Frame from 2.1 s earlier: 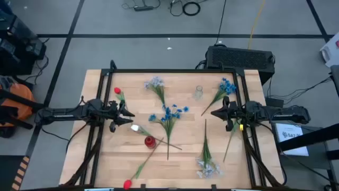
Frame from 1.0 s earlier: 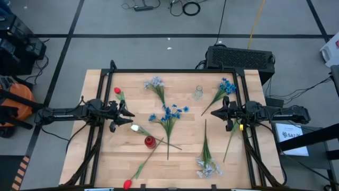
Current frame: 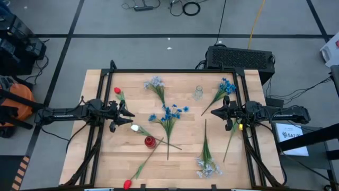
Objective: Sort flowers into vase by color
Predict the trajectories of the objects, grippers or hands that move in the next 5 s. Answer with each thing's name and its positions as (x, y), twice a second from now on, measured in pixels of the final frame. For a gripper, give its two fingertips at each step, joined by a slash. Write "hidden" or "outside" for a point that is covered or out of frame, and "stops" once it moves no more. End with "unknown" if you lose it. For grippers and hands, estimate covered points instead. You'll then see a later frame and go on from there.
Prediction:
pale blue flower bunch: (208, 158) (208, 158) (208, 158) (208, 158) (208, 158) (208, 158) (205, 159) (197, 162) (181, 149) (160, 124) (152, 118)
robot's right gripper: (211, 112)/(211, 112) (211, 108)/(211, 108) (212, 92)/(212, 92) (219, 110)/(219, 110) (216, 124)/(216, 124) (214, 141)/(209, 139) (210, 153)/(202, 151) (205, 160)/(203, 159) (174, 153)/(174, 153) (158, 123)/(158, 123) (147, 120)/(147, 120)

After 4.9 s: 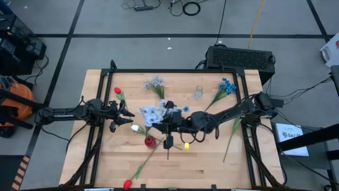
pale blue flower bunch: (153, 118) (147, 120) (144, 125) (144, 128) (144, 131) (143, 133) (142, 131) (140, 130) stops
robot's left gripper: (135, 116)/(133, 121) (135, 116)/(133, 121) (135, 116)/(133, 121) (135, 116)/(133, 121) (135, 116)/(133, 121) (135, 116)/(133, 121) (135, 116)/(133, 121) (135, 116)/(133, 121) (135, 113)/(134, 118) (118, 86)/(122, 87) (115, 95)/(120, 96)
robot's right gripper: (147, 121)/(147, 121) (145, 122)/(145, 122) (142, 127)/(142, 127) (142, 132)/(142, 132) (144, 134)/(144, 132) (154, 137)/(154, 128) (184, 122)/(185, 113) (200, 118)/(200, 117) (198, 118)/(198, 118) (195, 115)/(195, 115) (195, 114)/(195, 114)

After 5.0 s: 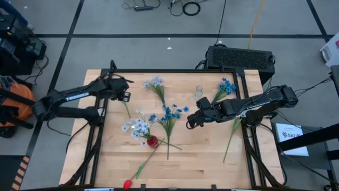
red tulip: (122, 100) (122, 100) (124, 100) (127, 97) (137, 78) (156, 47) (181, 55) (197, 63) (198, 67) (199, 70) (200, 65)
robot's left gripper: (115, 95)/(120, 96) (119, 98)/(124, 98) (121, 103)/(125, 102) (126, 100)/(126, 100) (138, 76)/(138, 76) (159, 50)/(159, 50) (187, 56)/(187, 57) (198, 63)/(198, 64) (199, 68)/(199, 68) (201, 74)/(201, 75) (201, 64)/(201, 64)
robot's right gripper: (195, 114)/(195, 114) (196, 115)/(196, 115) (196, 116)/(196, 116) (198, 122)/(199, 121) (202, 136)/(202, 136) (205, 135)/(205, 135) stops

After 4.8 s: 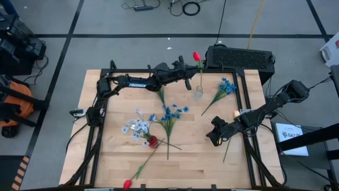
red tulip: (199, 65) (201, 65) (201, 64) (201, 64) (202, 64) (203, 68) (203, 72) stops
robot's left gripper: (201, 67)/(201, 67) (203, 68)/(203, 68) (202, 69)/(202, 69) (202, 65)/(202, 65) (203, 66)/(203, 66) (204, 71)/(204, 72) (204, 72)/(204, 73) (204, 72)/(204, 72) (205, 72)/(205, 72) (205, 72)/(205, 72) (204, 75)/(204, 75)

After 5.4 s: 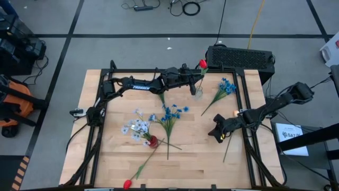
red tulip: (202, 73) (207, 74) (212, 74) stops
dark blue flower bunch: (222, 93) (222, 93) (222, 93) (222, 93) (222, 93) (222, 93) (222, 93) (222, 93) (221, 94) (220, 95) (218, 107)
robot's left gripper: (203, 75)/(204, 76) (201, 75)/(202, 79) (186, 67)/(188, 70) (163, 66)/(166, 70) (145, 79)/(147, 82) (135, 80)/(137, 83) (137, 85)/(138, 88) (137, 86)/(138, 89) (137, 86)/(138, 89) stops
robot's right gripper: (208, 135)/(208, 135) (208, 136)/(208, 136) (208, 135)/(208, 135) (205, 131)/(205, 131) (201, 121)/(201, 121) (208, 115)/(208, 115) (220, 111)/(221, 111) (218, 106)/(223, 108) (216, 96)/(223, 100) (216, 100)/(222, 103) (215, 111)/(216, 111)

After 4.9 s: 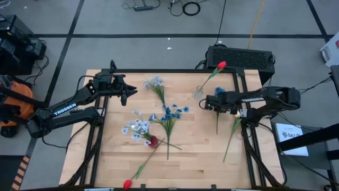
red tulip: (213, 74) (213, 74) (213, 74) (213, 74) (213, 74) (213, 74) (211, 72) (205, 70) stops
dark blue flower bunch: (219, 104) (211, 123) (192, 103) (194, 76) (207, 68) (209, 67) (201, 69) (200, 71) stops
robot's right gripper: (217, 109)/(218, 109) (212, 130)/(213, 130) (193, 103)/(194, 102) (188, 86)/(188, 86) (205, 74)/(205, 74) (202, 73)/(202, 73) (197, 77)/(198, 76) (196, 81)/(199, 79) (197, 83)/(201, 78) (206, 85)/(211, 82) (215, 102)/(219, 102)

